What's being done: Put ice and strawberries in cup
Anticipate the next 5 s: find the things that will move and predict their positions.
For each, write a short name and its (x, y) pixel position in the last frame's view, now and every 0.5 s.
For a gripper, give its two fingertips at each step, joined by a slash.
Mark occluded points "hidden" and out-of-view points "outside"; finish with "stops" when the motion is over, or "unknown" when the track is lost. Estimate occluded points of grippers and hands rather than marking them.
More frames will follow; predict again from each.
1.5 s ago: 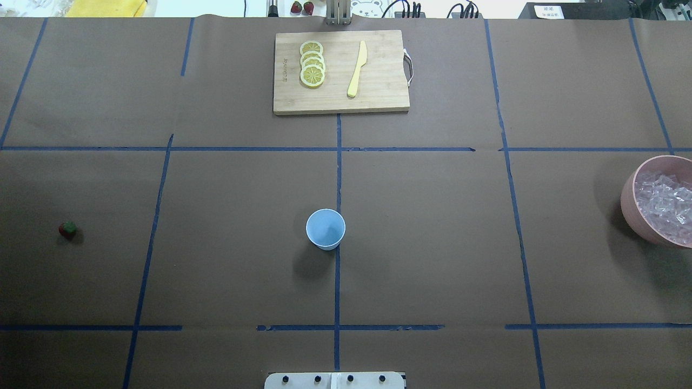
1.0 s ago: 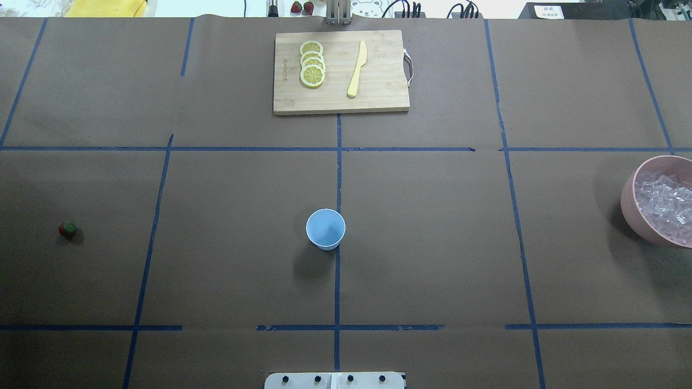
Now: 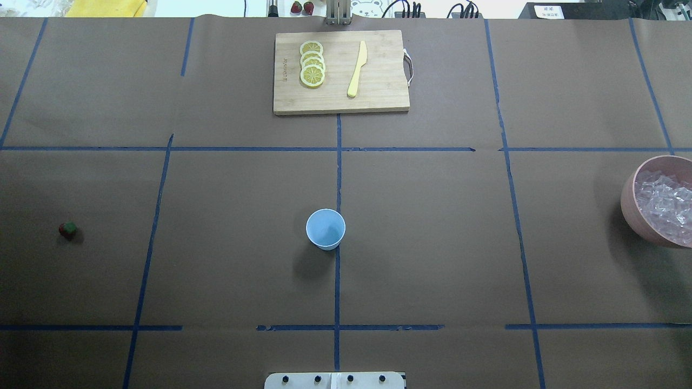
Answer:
clear ice cube: (680, 202) (680, 202) (680, 202) (680, 202) (680, 202) (680, 202) (680, 202) (679, 199) (677, 190) (672, 178) (641, 172)
right gripper: outside outside (672, 172)/(687, 173) (675, 179)/(689, 181) (673, 183)/(687, 186) (673, 190)/(687, 192) (676, 196)/(687, 197) (678, 195)/(687, 198) (674, 187)/(683, 189) (670, 176)/(677, 178) (615, 170)/(623, 173)

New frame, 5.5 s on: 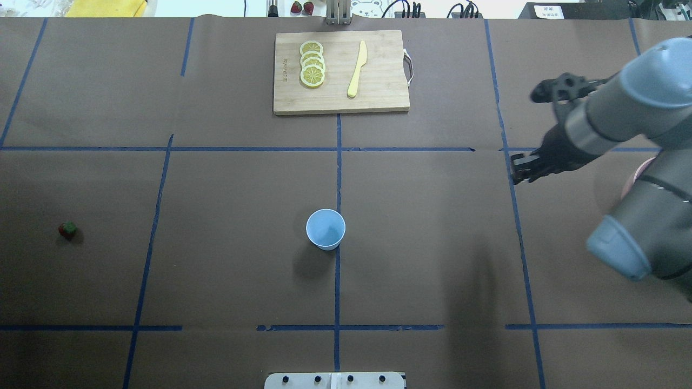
clear ice cube: hidden hidden (331, 211) hidden (322, 235) stops
right gripper: (512, 176)/(520, 178) (393, 200)/(403, 202) (323, 212)/(334, 212) (316, 220)/(329, 220) (315, 212)/(337, 212) (348, 190)/(372, 190) (461, 179)/(479, 182) (574, 169)/(586, 173) (640, 171)/(648, 176) (648, 188)/(656, 194) (656, 205)/(663, 211)

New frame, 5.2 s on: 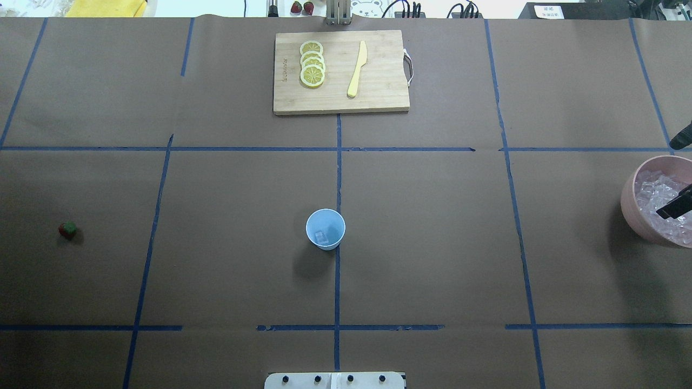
clear ice cube: (660, 206) (660, 206) (660, 206) (660, 206) (658, 181) (640, 153) (599, 137) hidden hidden hidden hidden
right gripper: (659, 211)/(666, 217) (659, 210)/(666, 216) (659, 209)/(666, 215) (659, 208)/(665, 213) (659, 182)/(663, 189) (642, 154)/(644, 163) (542, 149)/(545, 158) (424, 175)/(433, 182) (377, 197)/(386, 202) (329, 220)/(339, 221) (313, 223)/(333, 224)

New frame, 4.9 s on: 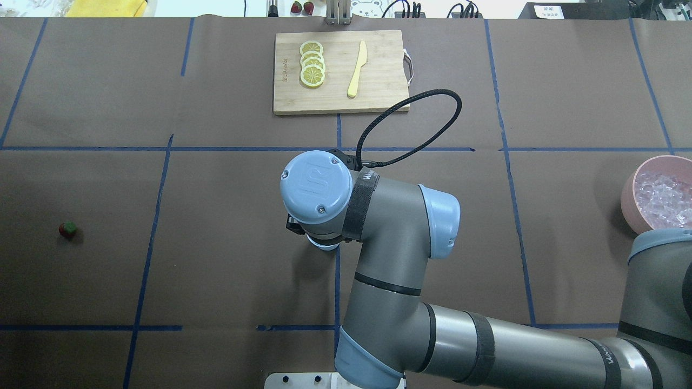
right gripper: (314, 225)/(332, 226) (326, 211)/(349, 212) (414, 173)/(436, 173) (550, 164)/(563, 163) (650, 182)/(656, 189) (673, 198)/(680, 206) (673, 201)/(679, 208) (667, 208)/(673, 215) (668, 216)/(674, 224) stops

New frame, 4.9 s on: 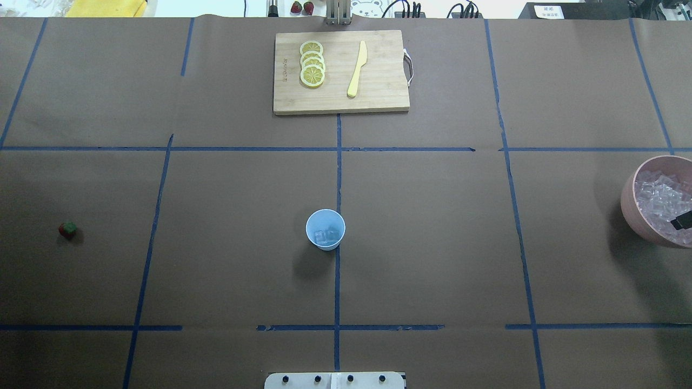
clear ice cube: (670, 224) (663, 208) (652, 191) (577, 165) (529, 149) hidden hidden hidden (325, 239) stops
right gripper: (670, 221)/(677, 228) (662, 206)/(668, 212) (651, 189)/(656, 196) (576, 163)/(580, 170) (482, 157)/(487, 164) (370, 193)/(379, 197) (327, 218)/(337, 220) (318, 227)/(328, 228) (314, 227)/(330, 228) (314, 212)/(337, 213) (384, 161)/(405, 159)

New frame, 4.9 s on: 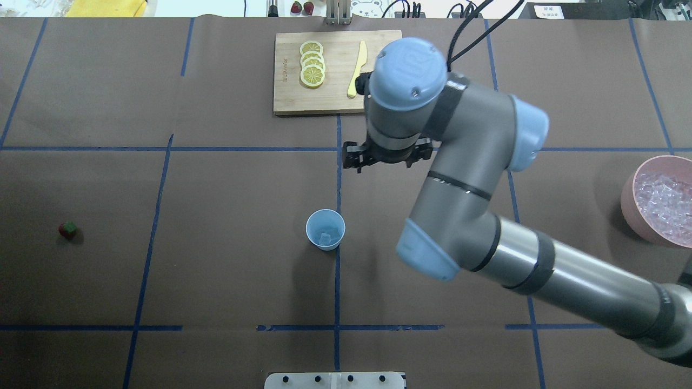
left gripper: outside outside outside outside outside outside (33, 203)/(14, 199) (58, 215)/(39, 213) (79, 225)/(60, 224) (81, 225)/(64, 224) (83, 226)/(69, 224)
right gripper: (359, 170)/(381, 169) (480, 130)/(495, 124) outside outside outside outside outside outside outside outside outside

